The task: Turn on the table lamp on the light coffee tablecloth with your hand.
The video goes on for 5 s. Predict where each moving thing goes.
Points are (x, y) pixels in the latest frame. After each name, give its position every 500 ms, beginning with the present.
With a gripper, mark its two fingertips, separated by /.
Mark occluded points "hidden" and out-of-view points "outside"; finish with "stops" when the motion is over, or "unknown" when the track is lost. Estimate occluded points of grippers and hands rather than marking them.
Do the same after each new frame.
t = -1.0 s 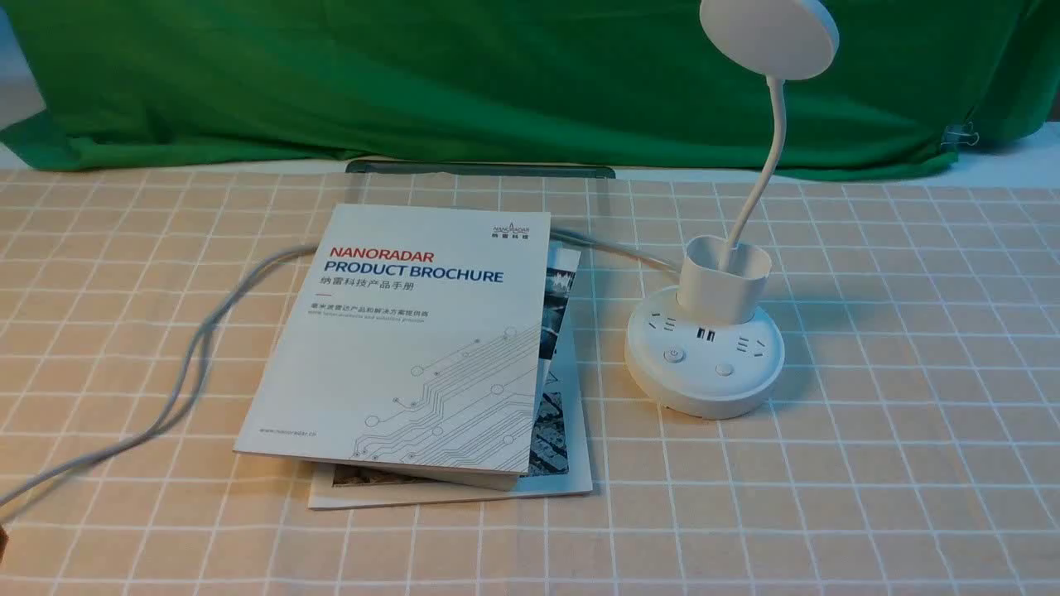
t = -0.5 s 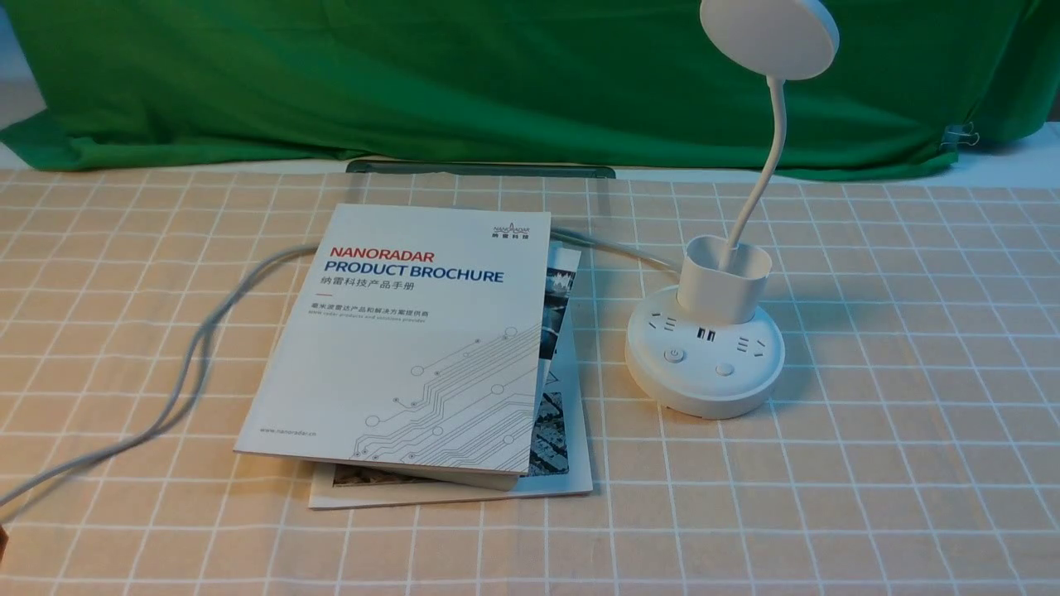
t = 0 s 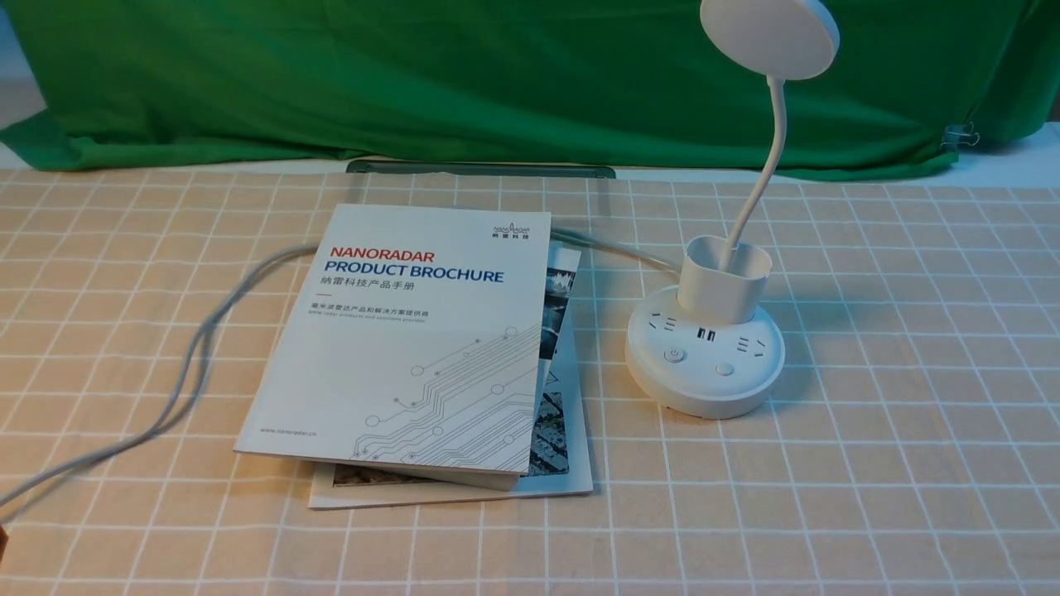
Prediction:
robot's right gripper: outside outside outside outside (971, 280)/(974, 277) (764, 345)/(767, 343) (723, 352)/(725, 351) (732, 351)/(735, 350) (729, 362)/(732, 360) (715, 371)/(719, 368) (727, 365)/(730, 363)

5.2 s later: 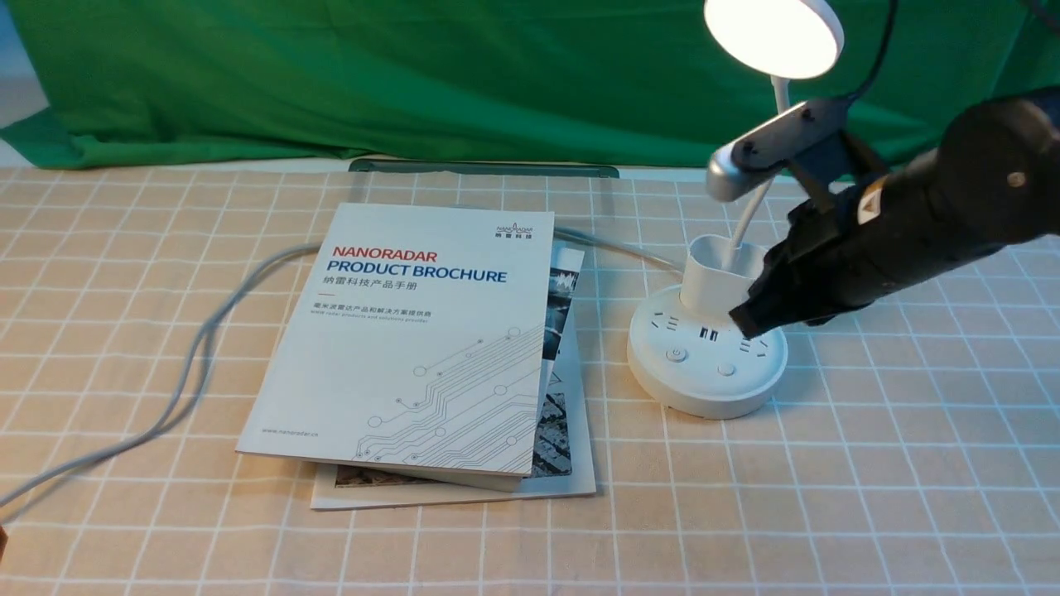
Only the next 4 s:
robot's right gripper: (758, 298)/(762, 295) (955, 275)/(964, 270) outside outside outside outside stops

